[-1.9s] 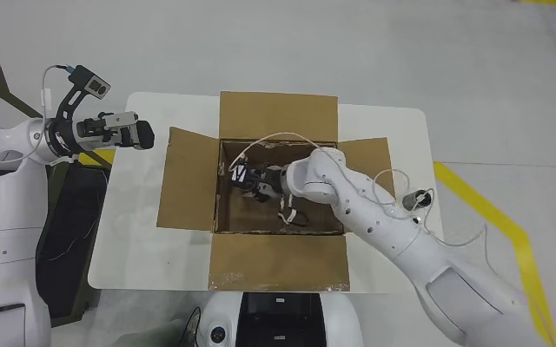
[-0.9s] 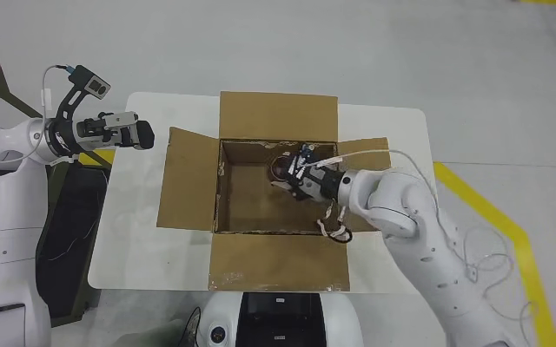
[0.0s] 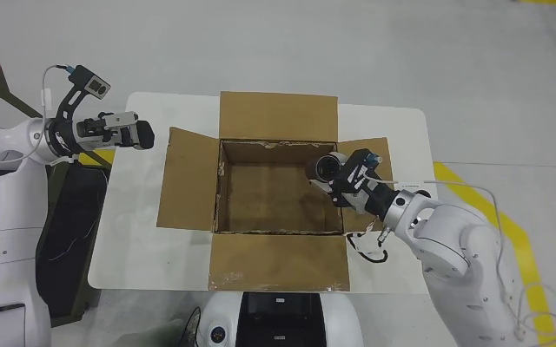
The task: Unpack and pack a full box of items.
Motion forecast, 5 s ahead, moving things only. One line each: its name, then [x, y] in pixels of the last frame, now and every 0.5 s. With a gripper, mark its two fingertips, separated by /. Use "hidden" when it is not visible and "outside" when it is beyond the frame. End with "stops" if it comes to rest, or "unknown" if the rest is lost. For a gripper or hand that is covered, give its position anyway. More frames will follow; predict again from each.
dark metal tube: [323, 168] [325, 168] [364, 167] [396, 182] [407, 207] [413, 231] [402, 247] [401, 251] [400, 248] [396, 246] [396, 246]
robot's right gripper: [313, 176]/[328, 158] [313, 176]/[328, 158] [347, 172]/[364, 156] [409, 181]/[430, 169] [420, 207]/[440, 198] [401, 235]/[419, 224] [390, 250]/[407, 239] [391, 254]/[407, 244] [391, 250]/[406, 241] [387, 248]/[404, 238] [382, 258]/[423, 235]

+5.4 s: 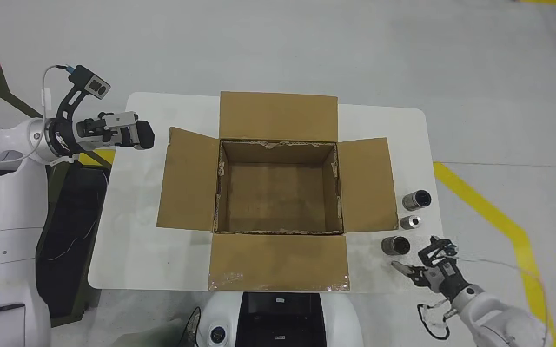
dark metal tube: [395, 246] [395, 246] [395, 246] [395, 244] [395, 240] [411, 227] [409, 204] [388, 185] [343, 177] [305, 172] [275, 176]
robot's right gripper: [393, 262]/[438, 237] [386, 261]/[426, 238] [382, 258]/[417, 237] [384, 248]/[404, 236] [387, 243]/[403, 233] [397, 229]/[414, 218] [408, 207]/[429, 194] [379, 189]/[399, 170] [331, 181]/[348, 161] [296, 178]/[309, 158] [269, 186]/[279, 166]

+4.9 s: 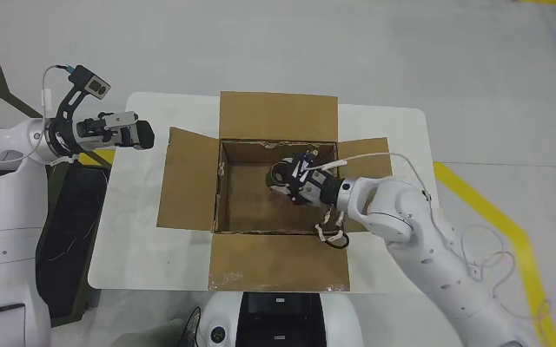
dark metal tube: [278, 174] [265, 180] [257, 187] hidden hidden hidden [255, 193] stops
robot's right gripper: [273, 183]/[284, 164] [258, 189]/[267, 170] [251, 191]/[259, 174] [250, 196]/[258, 179] [247, 207]/[265, 173] [250, 194]/[273, 151] [274, 191]/[306, 146] [335, 187]/[378, 148] [393, 195]/[446, 168] [410, 222]/[460, 205] [405, 235]/[451, 221]

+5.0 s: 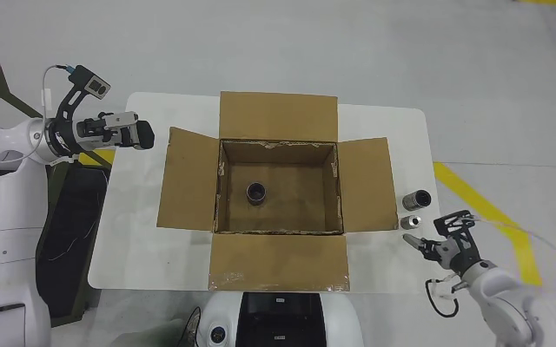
small silver cylinder: [411, 222] [411, 222] [411, 222] [410, 222] [409, 222] [408, 221] [416, 207] [423, 192] [402, 172] [357, 163] [312, 163]
robot's right gripper: [405, 235]/[451, 221] [397, 237]/[440, 224] [394, 232]/[433, 223] [396, 226]/[422, 221] [397, 223]/[420, 219] [402, 219]/[412, 217] [409, 215]/[420, 212] [419, 191]/[431, 188] [400, 168]/[413, 162] [343, 158]/[355, 148] [303, 165]/[313, 155]

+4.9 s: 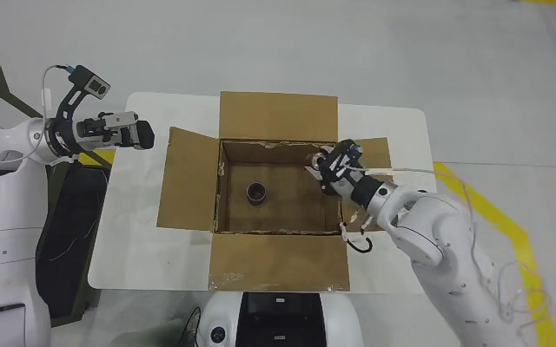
small silver cylinder: [316, 160] [297, 172] hidden hidden hidden [276, 190] stops
robot's right gripper: [308, 162]/[318, 152] [288, 174]/[297, 164] [275, 181]/[283, 172] [271, 186]/[277, 177] [270, 191]/[280, 177] [268, 191]/[288, 165] [272, 186]/[296, 154] [301, 182]/[330, 150] [366, 171]/[403, 148] [413, 183]/[454, 170] [418, 201]/[460, 193]

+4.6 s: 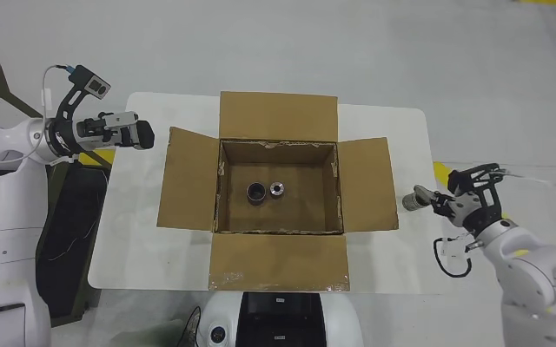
grooved steel tube: [417, 200] [417, 200] [417, 200] [417, 200] [417, 200] [417, 195] [418, 189] [425, 176] [420, 153] [376, 152] [322, 158]
robot's right gripper: [415, 187]/[458, 175] [416, 205]/[458, 198] [409, 214]/[454, 209] [403, 209]/[445, 204] [400, 200]/[440, 196] [405, 192]/[428, 192] [406, 187]/[425, 186] [411, 172]/[434, 169] [407, 152]/[432, 144] [362, 141]/[387, 126] [307, 164]/[327, 146]

